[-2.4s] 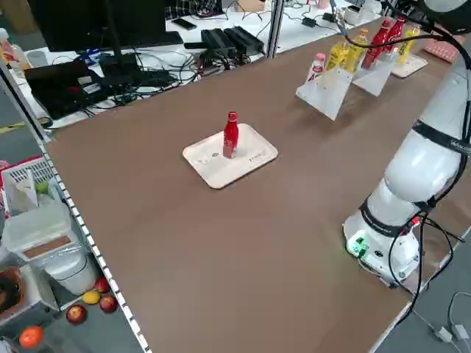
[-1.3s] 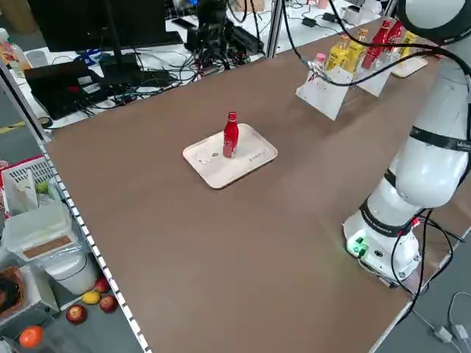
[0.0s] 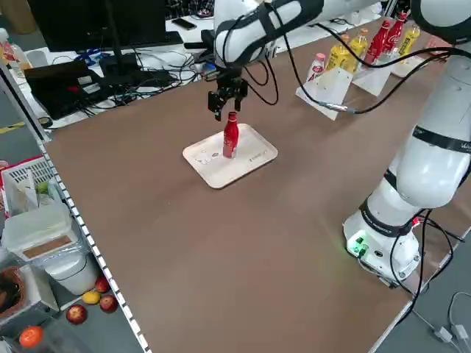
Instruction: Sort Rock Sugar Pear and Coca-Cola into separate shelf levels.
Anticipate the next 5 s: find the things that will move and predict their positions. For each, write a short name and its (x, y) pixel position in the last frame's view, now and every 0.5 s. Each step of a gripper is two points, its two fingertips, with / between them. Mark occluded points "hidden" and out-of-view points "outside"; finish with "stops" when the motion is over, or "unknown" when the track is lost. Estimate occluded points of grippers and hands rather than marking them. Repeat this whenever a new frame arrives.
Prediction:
red Coca-Cola bottle: (231, 136) (230, 136) (229, 136) (261, 95) (301, 44) (329, 40) (352, 38) (355, 44) (358, 48) stops
yellow pear drink bottle: (407, 44) (407, 44) (407, 44) (407, 44) (407, 44) (407, 44) (407, 44) (407, 44) (407, 44) (409, 39) (411, 32)
left black gripper: (219, 121)/(238, 111) (222, 121)/(237, 114) (226, 121)/(236, 116) (262, 77)/(270, 73) (305, 22)/(312, 19) (334, 18)/(341, 16) (357, 16)/(364, 15) (359, 24)/(366, 21) (362, 28)/(369, 26) (361, 30)/(369, 28) (360, 31)/(367, 29)
right black gripper: outside outside (416, 30)/(427, 26) (415, 30)/(425, 26) (414, 29)/(422, 26) (414, 29)/(422, 26) (414, 29)/(422, 26) (414, 29)/(422, 26) (414, 29)/(422, 26) (415, 23)/(423, 21) (416, 17)/(424, 15)

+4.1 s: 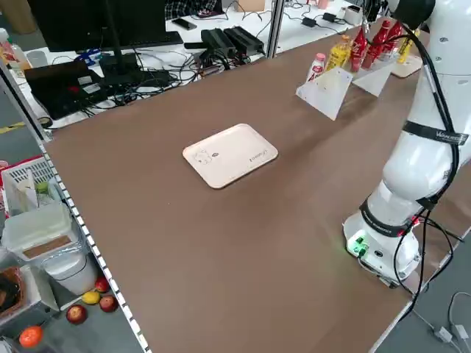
yellow pear drink bottle: (407, 44) (409, 38) (411, 31) (400, 30) (388, 29) (376, 28) hidden hidden hidden hidden hidden
left black gripper: (363, 29)/(369, 26) (361, 31)/(368, 28) (359, 32)/(367, 29) (359, 31)/(370, 29) (359, 31)/(373, 28) (358, 31)/(376, 27) (324, 26)/(341, 21) (290, 22)/(306, 15) (255, 17)/(272, 9) outside outside
right black gripper: (414, 29)/(422, 26) (415, 22)/(423, 20) (417, 15)/(424, 13) (404, 14)/(412, 12) (392, 12)/(399, 10) (380, 11)/(387, 9) outside outside outside outside outside

